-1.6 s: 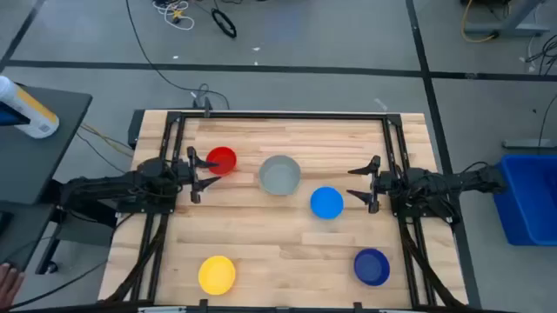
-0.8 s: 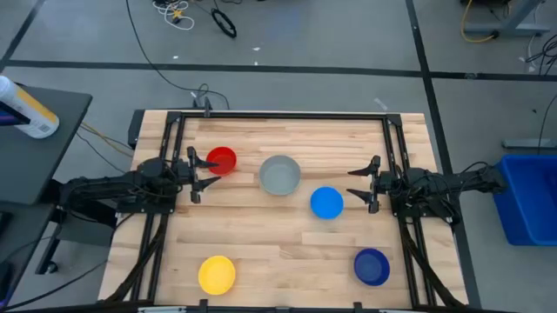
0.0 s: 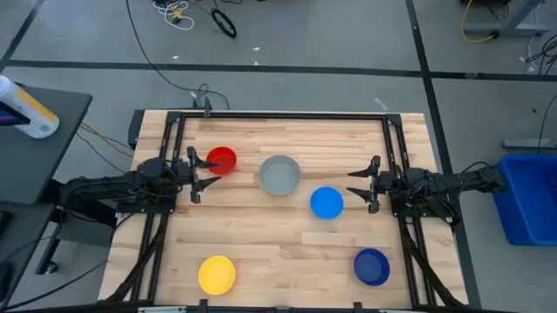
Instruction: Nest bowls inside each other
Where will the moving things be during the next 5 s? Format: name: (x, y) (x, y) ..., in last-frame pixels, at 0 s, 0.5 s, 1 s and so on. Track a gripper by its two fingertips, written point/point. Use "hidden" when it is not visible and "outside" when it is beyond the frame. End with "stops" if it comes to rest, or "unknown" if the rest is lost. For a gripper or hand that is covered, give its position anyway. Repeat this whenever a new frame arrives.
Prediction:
light blue bowl: (326, 203) (326, 203) (326, 203) (326, 203) (326, 203) (326, 203) (317, 209) (292, 194) (278, 176) stops
robot's right gripper: (346, 188)/(347, 174) (346, 188)/(347, 174) (348, 187)/(349, 171) (345, 178)/(347, 171) (341, 197)/(342, 190) (335, 196)/(339, 188) (322, 197)/(323, 196) (296, 175)/(297, 175) (285, 161)/(285, 161) (282, 165)/(286, 158) (268, 158)/(272, 149)

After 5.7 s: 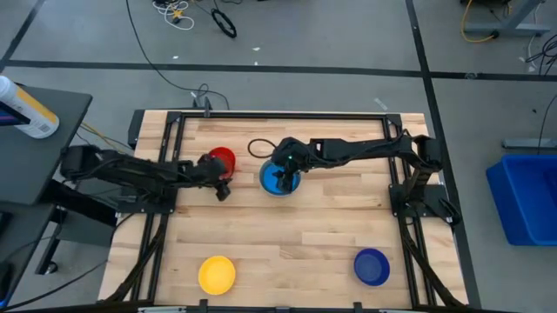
red bowl: (221, 162) (225, 161) (243, 161) (268, 169) (279, 176) (281, 182) stops
dark blue bowl: (372, 267) (372, 267) (372, 267) (372, 267) (372, 267) (372, 267) (372, 267) (372, 267) (372, 267) (368, 265) (351, 258)
robot's left gripper: (228, 172)/(232, 179) (237, 173)/(237, 173) (254, 175)/(254, 175) (279, 185)/(279, 185) (283, 193)/(283, 196) (283, 183)/(282, 197) (280, 172)/(280, 188) (271, 176)/(272, 192) (273, 174)/(274, 190) (271, 166)/(271, 184) (269, 164)/(270, 182)
robot's right gripper: (274, 175)/(277, 165) (273, 182)/(275, 172) (314, 156)/(316, 148) (322, 171)/(324, 164) (323, 177)/(325, 168) (323, 180)/(327, 169) (325, 185)/(328, 175) (346, 223)/(348, 213) (370, 248)/(374, 240) (374, 256)/(378, 247) (373, 256)/(378, 247)

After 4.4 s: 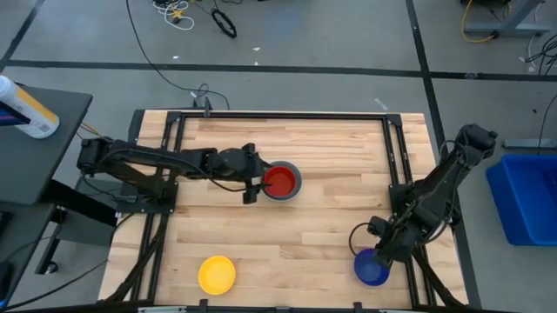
dark blue bowl: (372, 267) (355, 260) (337, 252) (318, 232) (294, 192) (279, 179) (282, 183) (284, 188) stops
robot's left gripper: (272, 167)/(273, 184) (269, 164)/(270, 182) (267, 161)/(268, 178) (236, 153)/(239, 168) (222, 165)/(224, 178) (222, 167)/(225, 180) (223, 168)/(225, 181) (223, 168)/(225, 181) (223, 169)/(225, 182) (222, 178)/(222, 191) (217, 219)/(214, 230)
robot's right gripper: (374, 255)/(379, 246) (374, 256)/(378, 247) (360, 254)/(361, 253) (318, 216)/(318, 216) (297, 164)/(297, 164) (282, 169)/(282, 169) (292, 170)/(292, 170) (293, 177)/(293, 177) (288, 181)/(291, 175) (277, 179)/(281, 167) (267, 181)/(272, 166)

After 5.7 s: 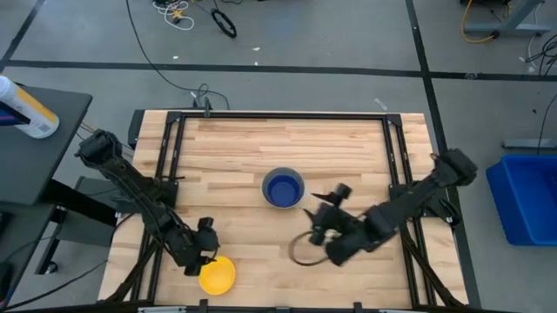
yellow bowl: (217, 275) (217, 275) (217, 275) (216, 273) (235, 252) (263, 215) (275, 190) (277, 193) (279, 197) stops
robot's left gripper: (220, 247)/(216, 261) (221, 249)/(218, 262) (220, 250)/(218, 263) (221, 253)/(220, 265) (230, 245)/(230, 245) (276, 190)/(276, 190) (283, 177)/(283, 177) (283, 179)/(283, 179) (281, 188)/(281, 188) (286, 180)/(285, 192) (286, 177)/(285, 190)
robot's right gripper: (304, 208)/(312, 194) (327, 232)/(330, 220) (340, 254)/(336, 241) (395, 275)/(385, 260) (398, 272)/(388, 255) stops

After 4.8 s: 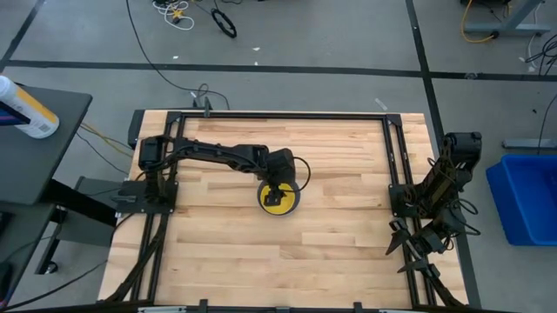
robot's left gripper: (287, 183)/(285, 196) (289, 174)/(287, 189) (284, 199)/(278, 215) (277, 217)/(271, 232) (274, 226)/(267, 241) (275, 226)/(268, 241) (275, 226)/(268, 241) (274, 229)/(267, 244) (273, 229)/(266, 244) (270, 222)/(264, 239) (215, 216)/(206, 231)
robot's right gripper: (400, 273)/(388, 255) (427, 281)/(411, 264) (456, 262)/(437, 246) (408, 260)/(392, 239) (375, 219)/(371, 200) (367, 236)/(358, 220) (388, 222)/(378, 206) (362, 201)/(359, 184) (359, 213)/(353, 195) (352, 195)/(349, 178) (353, 196)/(349, 177)

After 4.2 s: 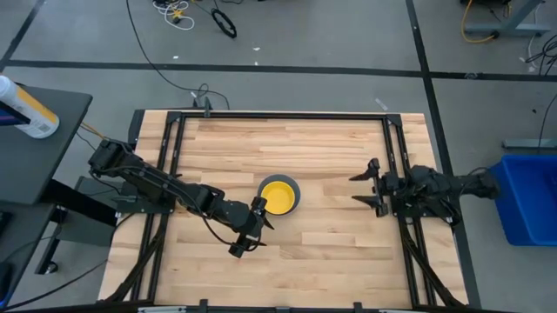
robot's left gripper: (273, 229)/(266, 244) (245, 214)/(239, 231) (211, 218)/(201, 232) (220, 199)/(214, 213) (223, 178)/(220, 192) (222, 171)/(222, 185) stops

